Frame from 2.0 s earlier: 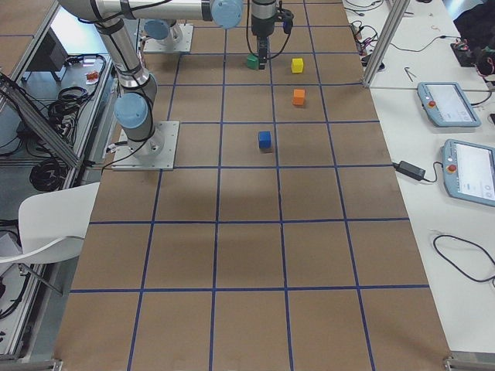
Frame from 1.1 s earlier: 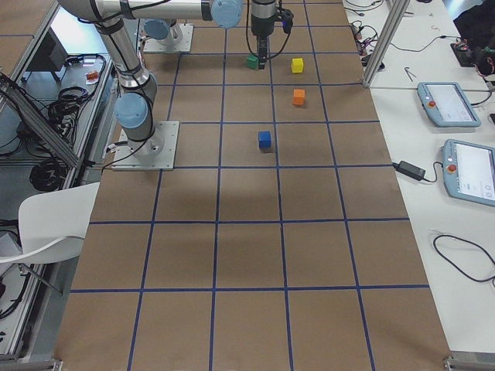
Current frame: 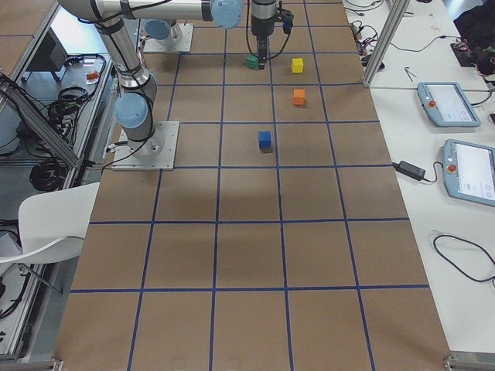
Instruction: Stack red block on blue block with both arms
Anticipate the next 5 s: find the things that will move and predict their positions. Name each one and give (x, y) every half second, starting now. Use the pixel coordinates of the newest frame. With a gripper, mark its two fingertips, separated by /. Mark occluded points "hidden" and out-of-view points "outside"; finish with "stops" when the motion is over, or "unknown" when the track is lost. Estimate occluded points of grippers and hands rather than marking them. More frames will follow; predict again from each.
red block: hidden hidden hidden hidden hidden hidden hidden (271, 39) (271, 54) (272, 73) (272, 76)
robot's left gripper: outside outside (257, 8)/(256, 16) (259, 16)/(257, 24) (258, 20)/(257, 29) (255, 25)/(254, 33) (259, 23)/(258, 29) (268, 27)/(268, 33) (270, 52)/(271, 58) (271, 72)/(272, 79) (271, 72)/(272, 80)

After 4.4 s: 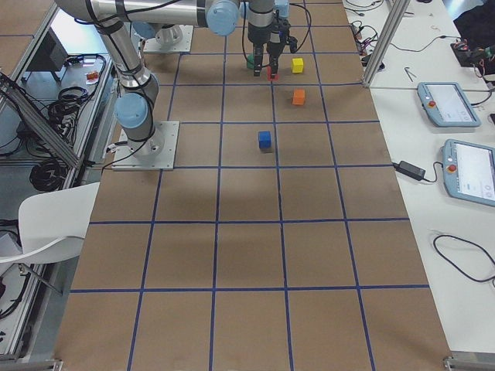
robot's left gripper: (271, 69)/(273, 76) (270, 74)/(271, 82) (275, 52)/(278, 62) (274, 8)/(275, 18) outside outside stops
robot's right gripper: (257, 60)/(257, 75) (257, 60)/(257, 75) (255, 62)/(255, 77) (255, 62)/(255, 77) (265, 61)/(269, 76) (269, 61)/(275, 74) (264, 66)/(271, 78) (263, 71)/(270, 83) (264, 72)/(272, 84) (267, 72)/(274, 84) (268, 76)/(273, 83)

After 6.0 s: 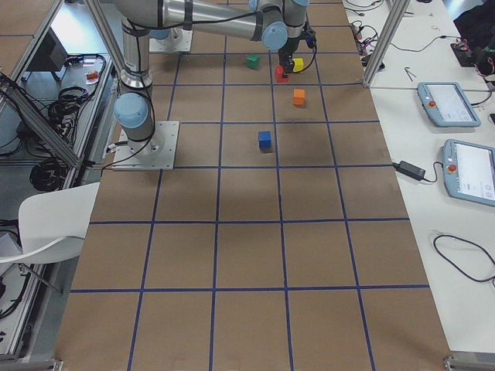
red block: (282, 74) (278, 93) (274, 111) (271, 127) (268, 129) stops
robot's right gripper: (281, 70)/(284, 79) (280, 93)/(281, 102) (276, 114)/(277, 124) (272, 121)/(273, 131) (268, 123)/(269, 133) (269, 124)/(270, 134) (267, 125)/(269, 134) (266, 125)/(268, 135) (266, 125)/(268, 135) (268, 117)/(271, 133) (271, 89)/(275, 106)

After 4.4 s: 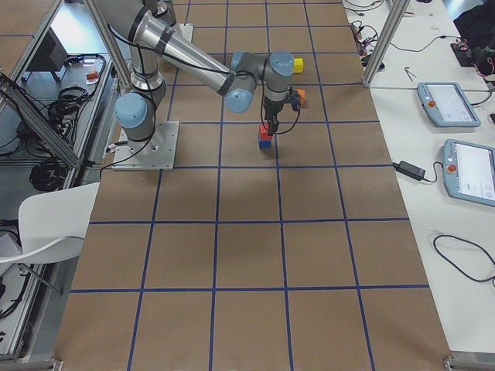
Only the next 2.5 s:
robot's right gripper: (267, 120)/(270, 135) (271, 95)/(274, 112) (269, 71)/(274, 87) (265, 61)/(268, 77) (264, 55)/(267, 70) (264, 54)/(267, 69)

